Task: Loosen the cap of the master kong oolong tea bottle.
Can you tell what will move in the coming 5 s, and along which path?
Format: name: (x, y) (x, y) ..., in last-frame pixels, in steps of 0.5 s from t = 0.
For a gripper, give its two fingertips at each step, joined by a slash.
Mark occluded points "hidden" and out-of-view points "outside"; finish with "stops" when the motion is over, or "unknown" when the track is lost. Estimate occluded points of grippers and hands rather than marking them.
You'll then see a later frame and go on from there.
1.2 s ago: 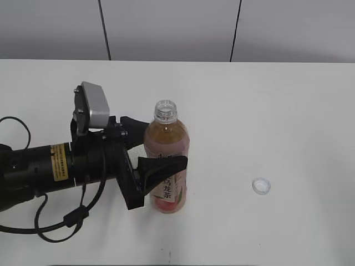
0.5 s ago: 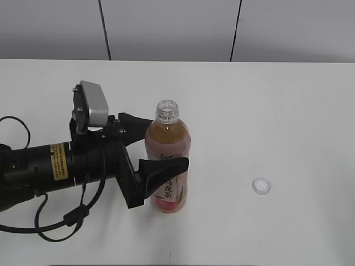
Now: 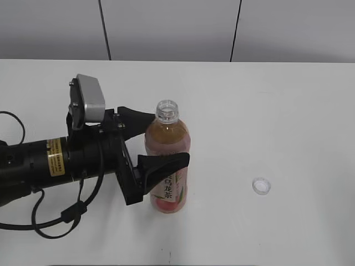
robot's left gripper: (170, 127)/(185, 155) (168, 103)/(184, 131) (162, 71)/(180, 99) (139, 34)/(160, 66) (117, 45)/(138, 79) (100, 28)/(123, 46) (29, 19)/(54, 22) outside outside outside outside

